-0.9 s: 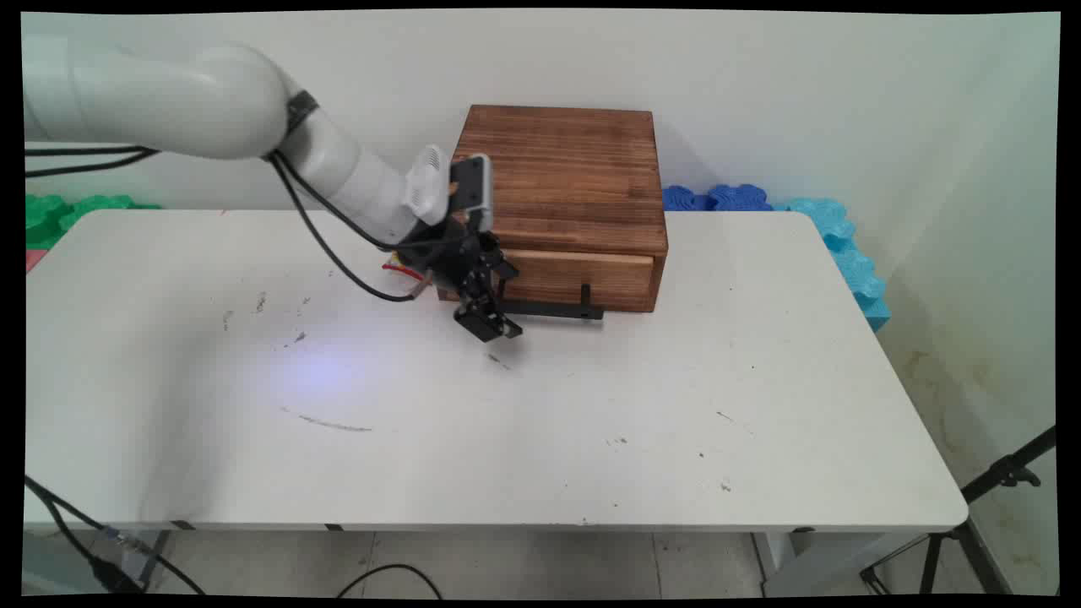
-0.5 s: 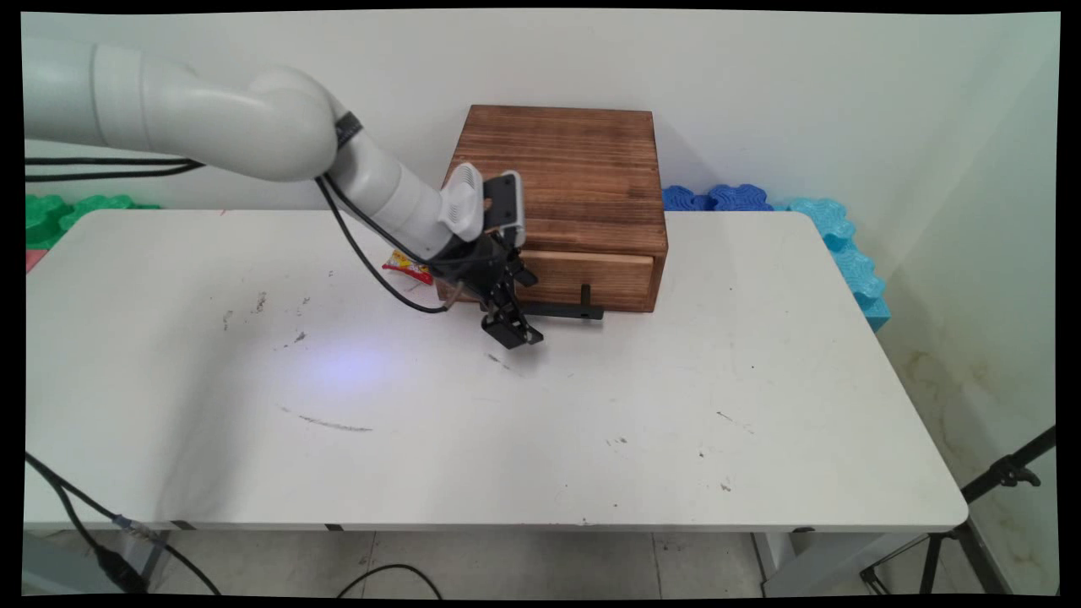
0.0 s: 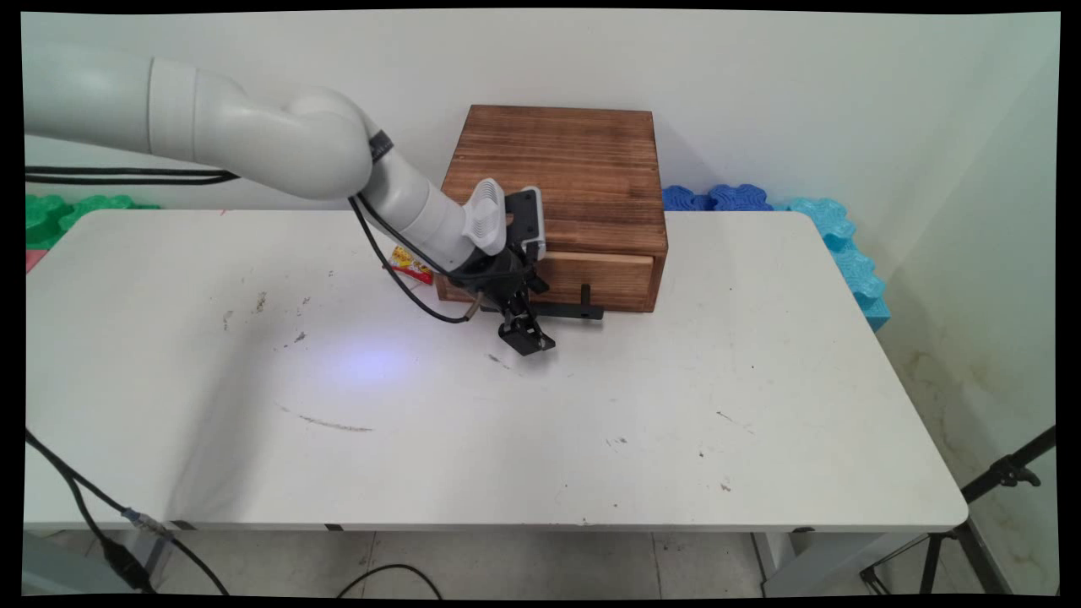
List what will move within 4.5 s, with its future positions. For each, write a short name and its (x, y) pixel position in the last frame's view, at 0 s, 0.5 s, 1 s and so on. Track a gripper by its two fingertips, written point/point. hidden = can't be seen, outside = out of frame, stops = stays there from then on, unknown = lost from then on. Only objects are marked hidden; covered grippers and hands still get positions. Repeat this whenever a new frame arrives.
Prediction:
wooden drawer with black handle: (552, 220) (552, 220) (552, 220) (552, 224) (550, 237) (549, 254) (547, 276) (546, 299) (543, 321) (541, 340)
blue box: hidden hidden hidden hidden hidden hidden (544, 258) (542, 276) (539, 295) (537, 312)
orange snack packet: hidden hidden hidden hidden (576, 255) (576, 273) (574, 296) (573, 319) (571, 342) (571, 361)
black robot gripper: (552, 345)/(546, 289) (556, 351)/(549, 294) (555, 358)/(548, 302) (552, 369)/(544, 312) (551, 387)/(542, 327) (549, 413)/(539, 349) (544, 448)/(536, 379) (538, 486)/(531, 410) (530, 522)/(524, 442) (523, 552)/(520, 468)

